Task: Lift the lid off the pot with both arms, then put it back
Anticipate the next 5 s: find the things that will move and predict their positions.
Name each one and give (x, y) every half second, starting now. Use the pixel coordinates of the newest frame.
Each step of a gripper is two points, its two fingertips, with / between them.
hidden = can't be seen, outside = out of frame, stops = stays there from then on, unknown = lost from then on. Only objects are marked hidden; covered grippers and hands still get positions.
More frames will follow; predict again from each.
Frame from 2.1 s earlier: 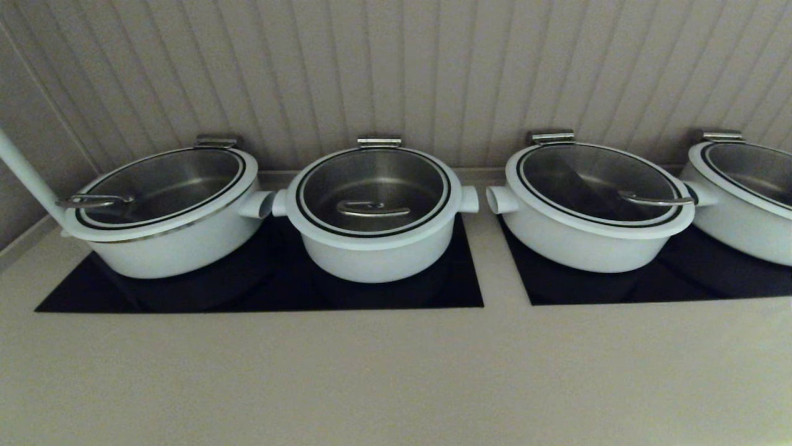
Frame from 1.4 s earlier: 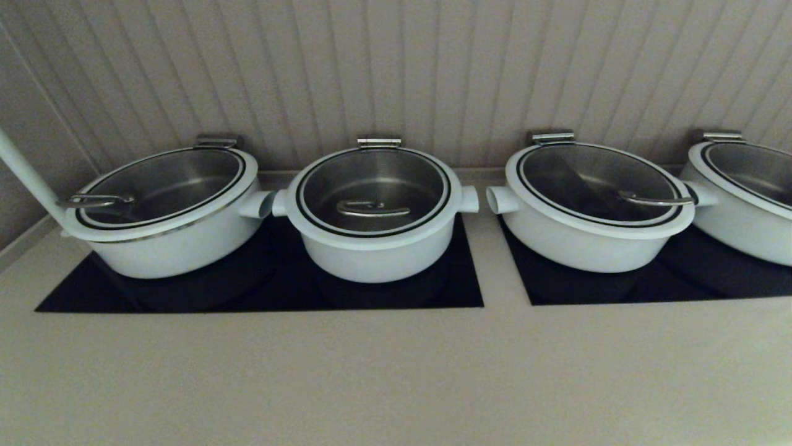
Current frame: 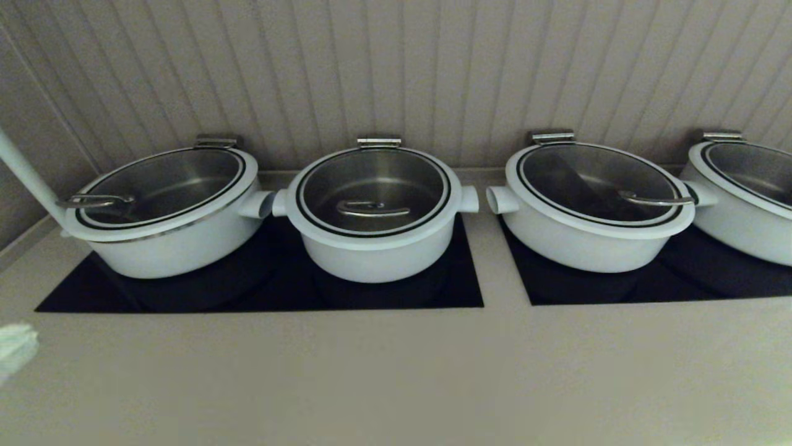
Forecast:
robot's left gripper: (25, 315)/(27, 318) (204, 274)/(205, 276) (313, 271)/(314, 273) (361, 262)/(362, 264) (379, 244)/(380, 245) (382, 232)/(383, 233) (375, 222)/(377, 223) (371, 217)/(373, 218) (372, 211)/(374, 212) (372, 195)/(373, 196) (372, 179)/(374, 179)

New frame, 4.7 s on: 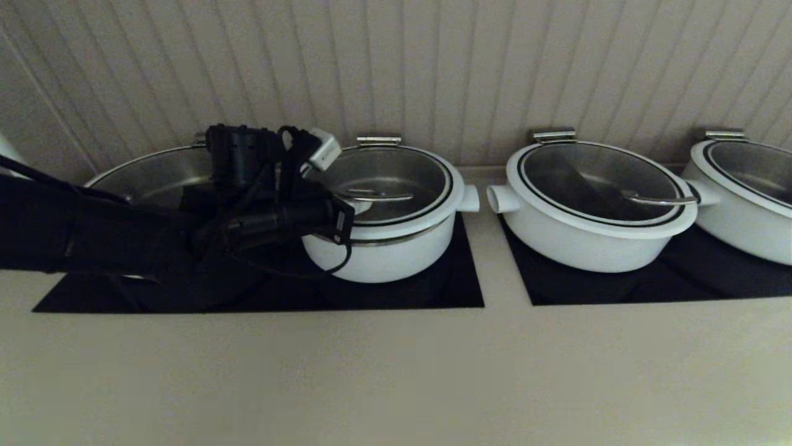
robot's left gripper: (372, 191)/(373, 192) (372, 170)/(374, 170) (372, 163)/(374, 163) (372, 161)/(374, 162) (372, 163)/(374, 163) (373, 163)/(374, 164) (373, 165)/(375, 165) (372, 164)/(373, 165) (372, 164)/(373, 164) stops
robot's right gripper: outside outside outside outside (689, 320)/(691, 318) (531, 240)/(532, 239) (472, 245)/(473, 243) (449, 231)/(451, 229) (437, 220)/(439, 218) (434, 205)/(435, 204) (440, 192)/(441, 190)

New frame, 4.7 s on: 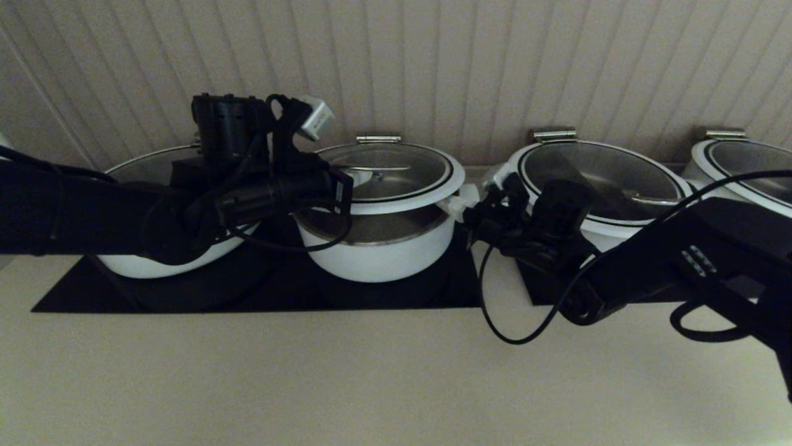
robot's left gripper: (367, 161)/(368, 161) (366, 161)/(367, 161) (360, 164)/(361, 164) (351, 174)/(352, 174) (331, 182)/(332, 183) (315, 206)/(316, 207) (319, 247)/(321, 248) (337, 236)/(339, 237) (348, 213)/(349, 214) (351, 203)/(353, 203) (352, 198)/(353, 199)
robot's right gripper: (437, 201)/(438, 200) (441, 186)/(442, 185) (440, 186)/(442, 185) (440, 185)/(442, 184) (441, 183)/(442, 182) (441, 183)/(443, 182) (441, 183)/(443, 182) (441, 183)/(442, 182) (440, 180)/(441, 179) (442, 190)/(444, 189) (465, 200)/(466, 199)

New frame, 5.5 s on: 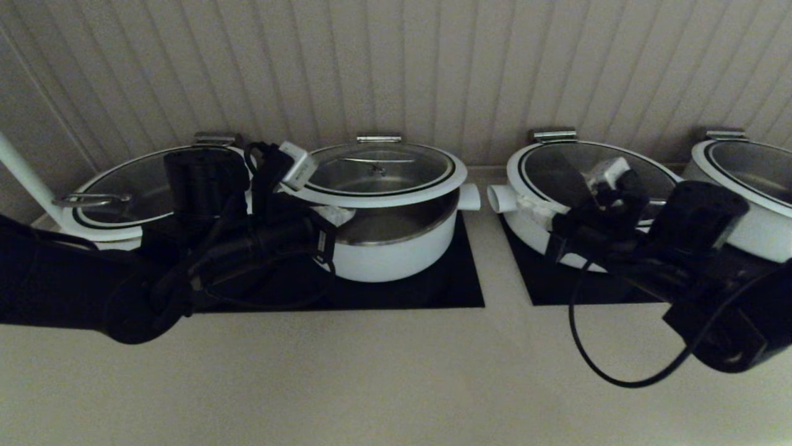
glass pot lid with white rim: (372, 171) (372, 171) (372, 171) (372, 171) (372, 171) (372, 171) (374, 172) (373, 169) (371, 162) (371, 152) (370, 142)
robot's left gripper: (352, 198)/(354, 199) (352, 198)/(353, 199) (352, 197)/(353, 198) (351, 197)/(353, 198) (351, 197)/(353, 198) (352, 198)/(353, 199) (353, 200)/(354, 201) (350, 192)/(352, 193) (346, 181)/(348, 182) (341, 161)/(342, 162) (341, 144)/(343, 145)
robot's right gripper: (518, 206)/(520, 204) (617, 267)/(619, 265) (678, 361)/(680, 359) outside outside outside stops

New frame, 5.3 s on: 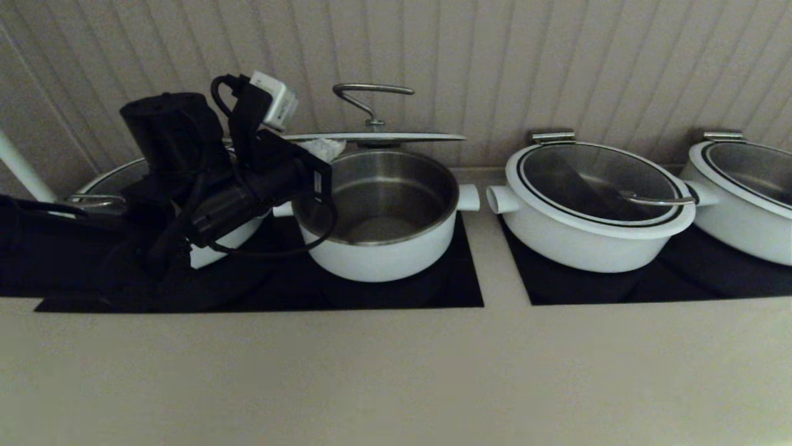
glass pot lid with white rim: (370, 136) (371, 127) (370, 116) (370, 101) (370, 96) (369, 85) (369, 78) (369, 75) (369, 72) (369, 75) (369, 82)
robot's left gripper: (340, 129)/(342, 130) (340, 111)/(341, 112) (332, 92)/(334, 92) (331, 61)/(333, 62) (329, 57)/(331, 58) (322, 42)/(324, 43) (320, 32)/(322, 33) (323, 29)/(325, 30) (324, 23)/(326, 24) (322, 32)/(324, 33) (322, 49)/(324, 50)

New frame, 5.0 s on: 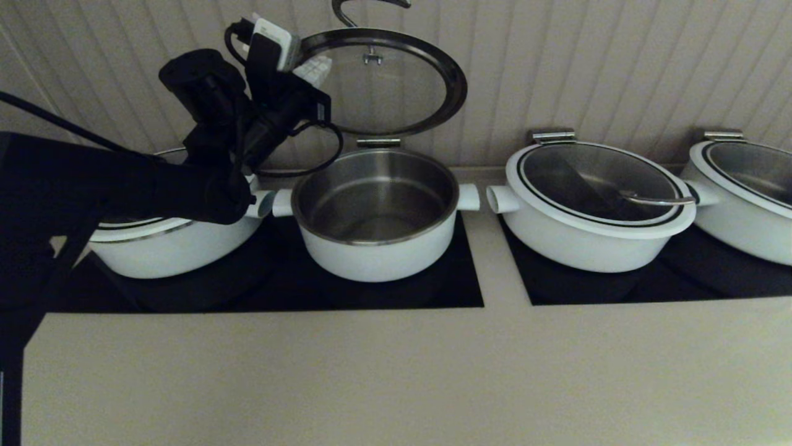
glass pot lid with white rim: (369, 82) (369, 83) (369, 83) (369, 83) (369, 83) (369, 83) (369, 84) (371, 90) (372, 97) (372, 108) (372, 119)
robot's left gripper: (322, 49)/(324, 50) (321, 52)/(323, 53) (322, 84)/(324, 85) (283, 106)/(285, 107) (249, 46)/(251, 47) (253, 9)/(255, 10) (268, 27)/(269, 28) (285, 47)/(287, 48) (291, 56)/(293, 57) (290, 73)/(292, 74) (289, 87)/(291, 88)

